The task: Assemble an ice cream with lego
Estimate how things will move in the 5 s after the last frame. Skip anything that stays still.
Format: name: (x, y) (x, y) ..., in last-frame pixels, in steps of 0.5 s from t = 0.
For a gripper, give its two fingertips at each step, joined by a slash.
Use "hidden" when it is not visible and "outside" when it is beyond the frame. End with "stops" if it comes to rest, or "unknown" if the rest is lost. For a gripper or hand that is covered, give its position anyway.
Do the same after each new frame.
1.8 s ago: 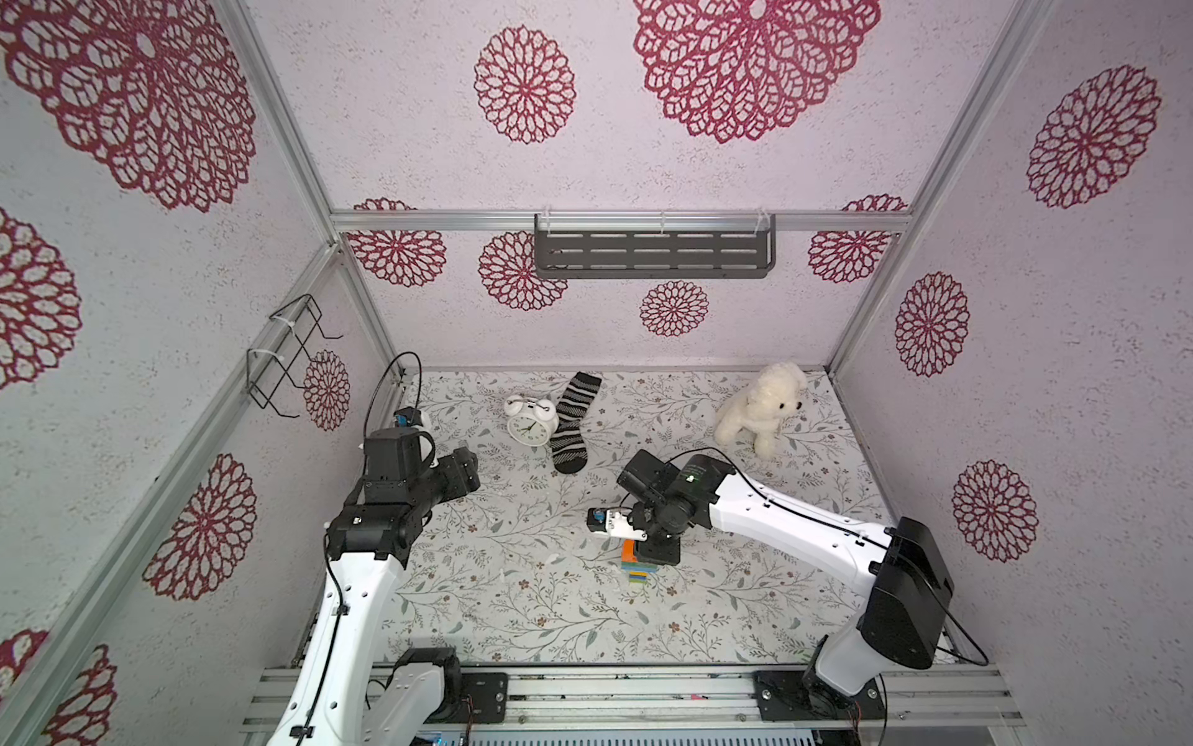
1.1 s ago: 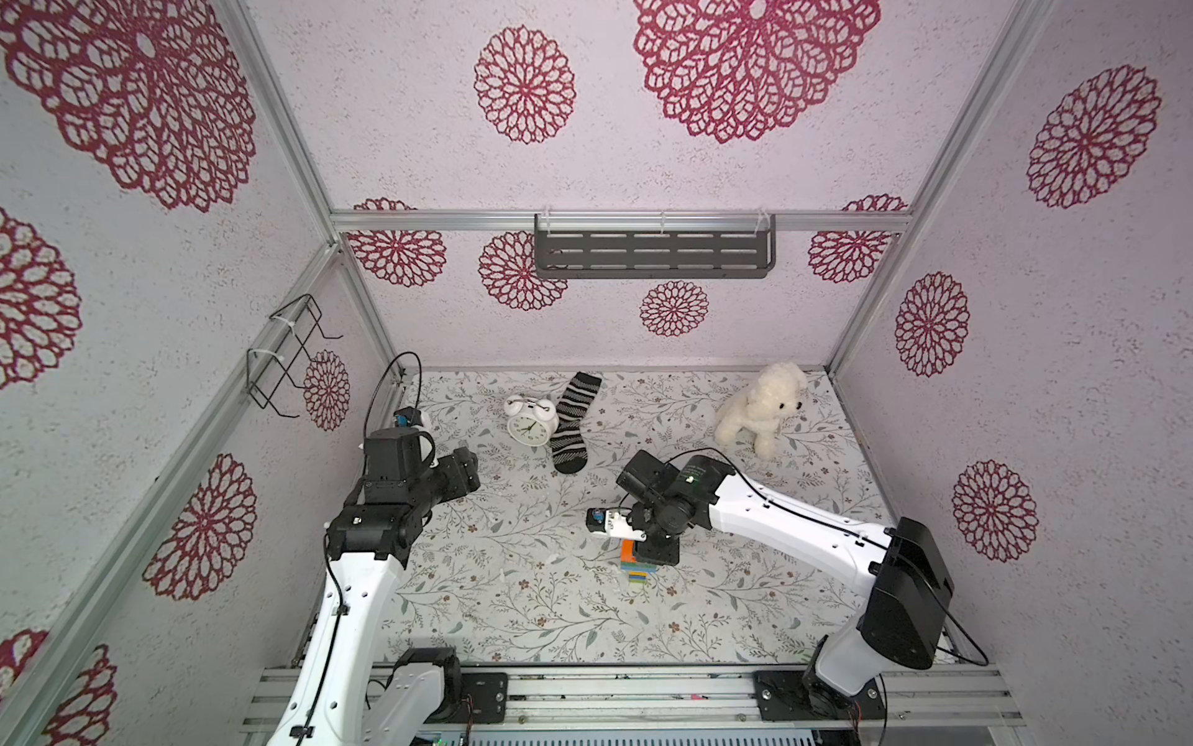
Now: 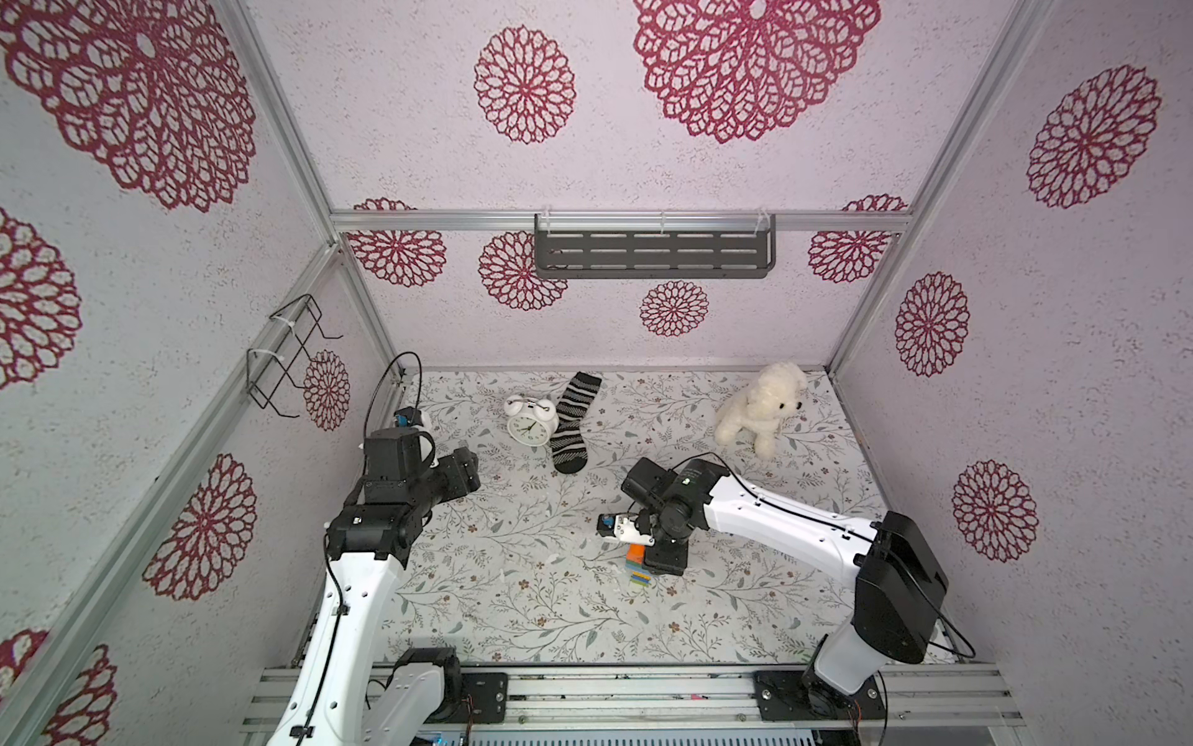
robot's left gripper: (437, 470)/(475, 458) (437, 470)/(475, 458) (437, 470)/(476, 458) (437, 470)/(476, 458) (439, 470)/(477, 458) (451, 465)/(488, 456) (487, 471)/(520, 466) (481, 470)/(516, 465) stops
robot's right gripper: (655, 572)/(658, 540) (659, 566)/(663, 534) (662, 559)/(668, 526) (669, 557)/(677, 524) (668, 566)/(686, 539) (655, 599)/(678, 580) (653, 598)/(677, 580) (656, 602)/(678, 582) (644, 601)/(666, 581) (645, 591)/(668, 573) (644, 586)/(668, 570)

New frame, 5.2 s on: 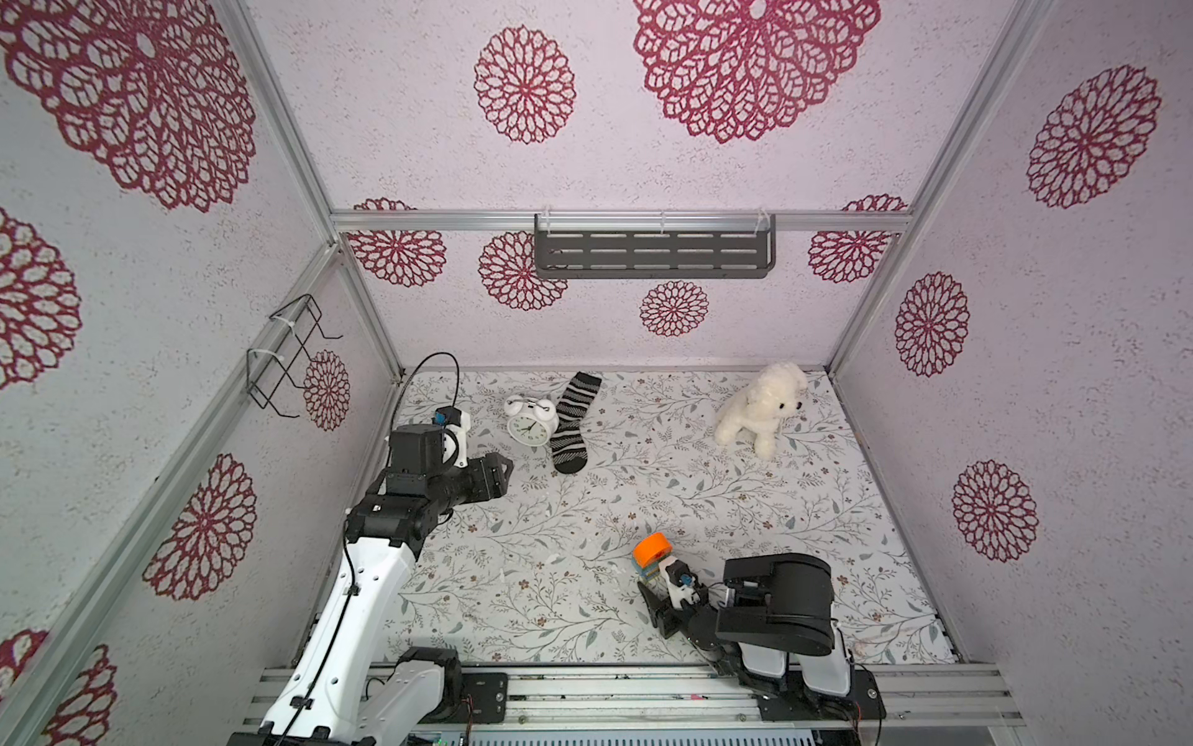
multicolored lego ice cream with orange top: (654, 556) (654, 556) (656, 555) (661, 552) (664, 550) (659, 546) (650, 539) (653, 536) (658, 539) (662, 532) (666, 529)
robot's right gripper: (640, 584)/(664, 568) (639, 576)/(663, 561) (640, 573)/(663, 560) (645, 569)/(661, 559) (647, 568)/(660, 560) (635, 565)/(648, 556) (642, 564)/(657, 555) (652, 576)/(668, 569) (661, 586)/(677, 581) (663, 557)/(679, 554) (665, 558)/(681, 556)

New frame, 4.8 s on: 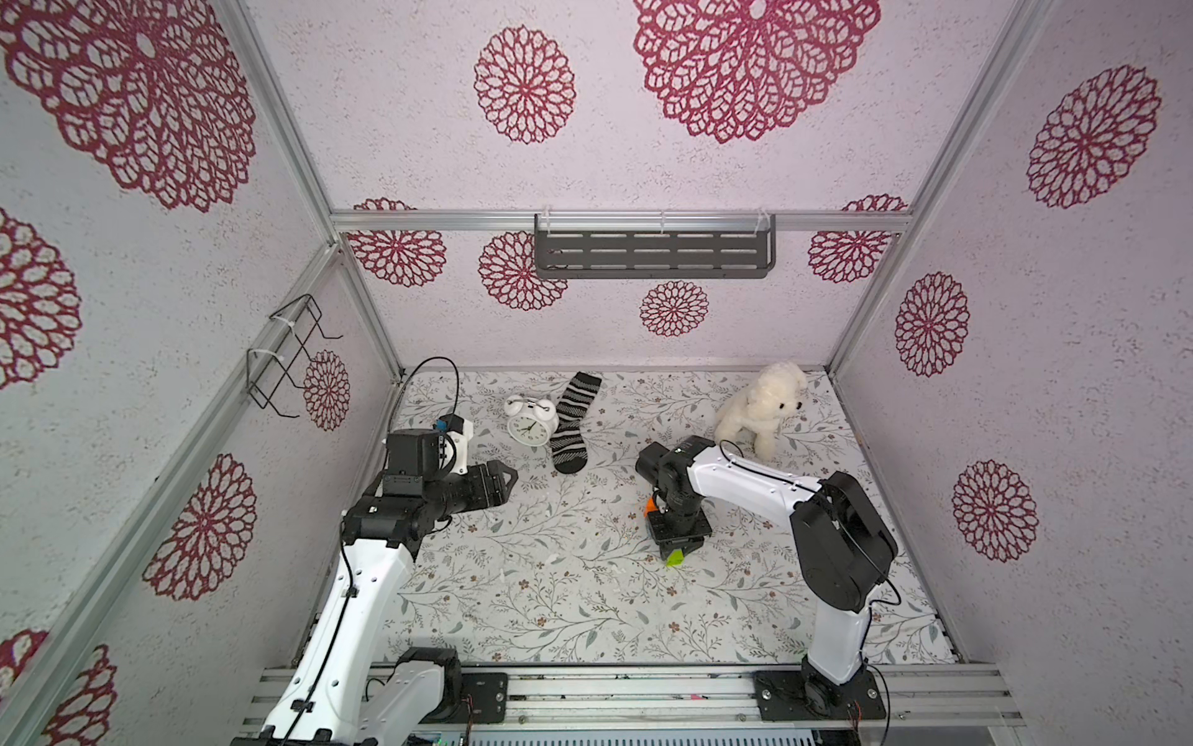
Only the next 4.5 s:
robot's left gripper: (483, 481)/(516, 475) (480, 481)/(514, 473) (481, 481)/(514, 473) (481, 481)/(514, 473) (460, 460)/(497, 452) (401, 480)/(451, 461) (416, 474)/(463, 465) (418, 461)/(463, 453) stops
robot's right gripper: (665, 557)/(681, 554) (670, 566)/(686, 563) (667, 571)/(691, 568) (661, 567)/(698, 562) (644, 507)/(680, 496) (737, 491)/(783, 483) (776, 486)/(822, 489) (757, 466)/(803, 463) stops

